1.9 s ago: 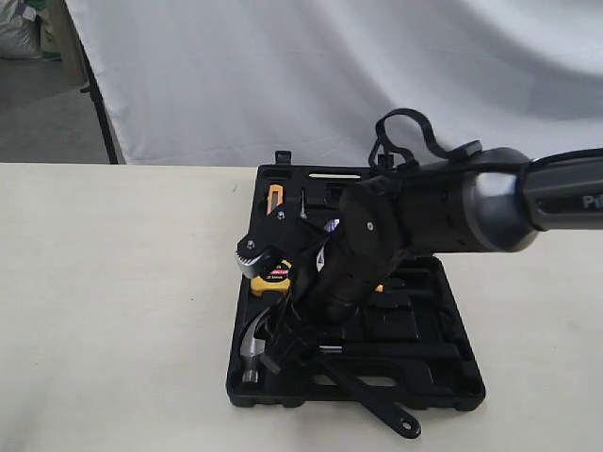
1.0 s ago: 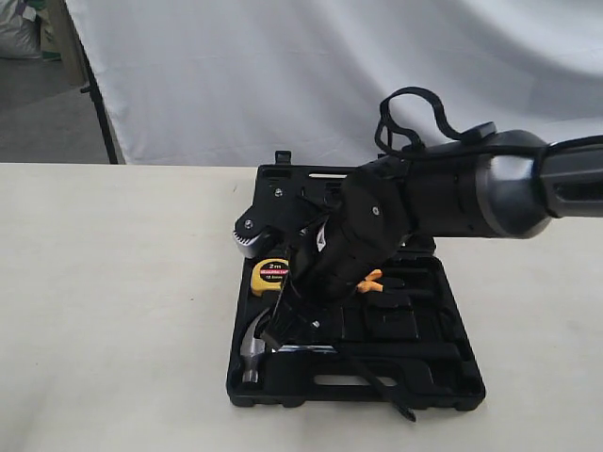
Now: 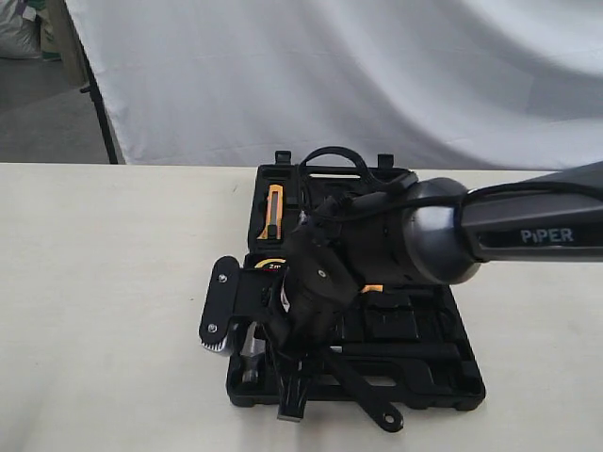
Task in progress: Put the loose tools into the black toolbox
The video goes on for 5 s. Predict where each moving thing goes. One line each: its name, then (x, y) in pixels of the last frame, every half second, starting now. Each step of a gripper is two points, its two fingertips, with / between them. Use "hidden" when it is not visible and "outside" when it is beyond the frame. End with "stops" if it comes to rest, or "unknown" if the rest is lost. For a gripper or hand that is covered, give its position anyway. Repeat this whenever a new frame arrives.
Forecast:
adjustable wrench with black handle: (339, 365) (339, 365) (342, 353) (353, 346) (354, 347) (354, 347) (354, 347) (353, 349) (353, 350) (350, 347) (350, 346)
robot's right gripper: (285, 371)/(289, 340) (308, 333)/(334, 291) (306, 333)/(317, 320) (316, 318)/(316, 318) (343, 270)/(343, 270) (344, 312)/(350, 307) (321, 315)/(350, 296) (322, 326)/(322, 326) (320, 327)/(327, 322) (310, 331)/(347, 308) (314, 330)/(345, 300)

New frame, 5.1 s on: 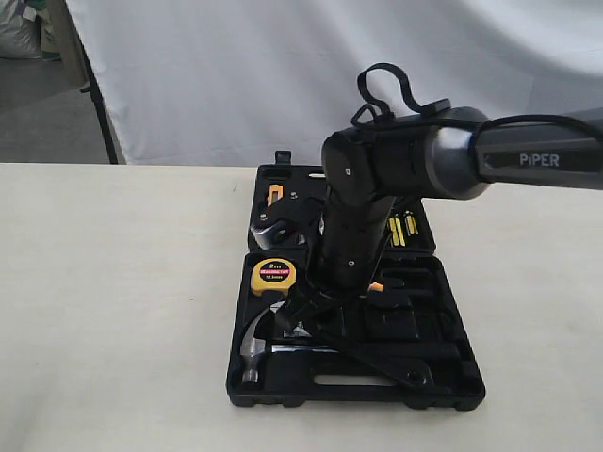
adjustable wrench with black handle: (350, 346) (350, 346) (356, 341) (353, 300) (359, 305) (361, 307) (356, 308) (355, 309) stops
robot's right gripper: (313, 330)/(343, 299) (315, 350)/(328, 332) (328, 342)/(339, 323) (336, 304)/(338, 283) (349, 318)/(346, 298) (349, 319)/(347, 298) (336, 321)/(335, 301) (334, 323)/(334, 302) (335, 323)/(335, 303) (338, 334)/(340, 288) (333, 280)/(335, 270)

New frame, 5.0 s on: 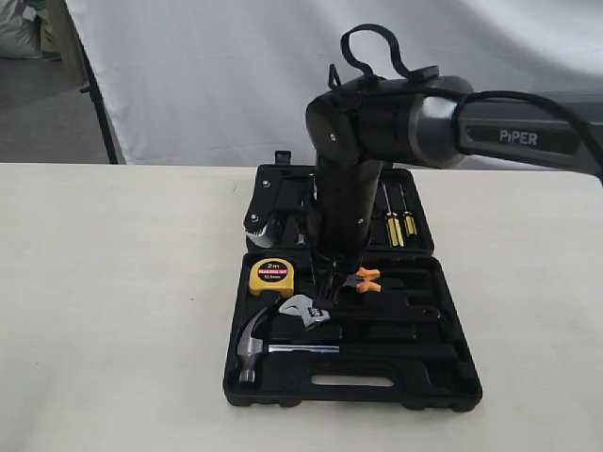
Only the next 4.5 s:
robot's right gripper: (333, 280)/(335, 270) (381, 310)/(381, 310) (385, 225)/(385, 225) (420, 247)/(420, 247) (507, 363)/(507, 363) (554, 381)/(554, 381) outside outside stops

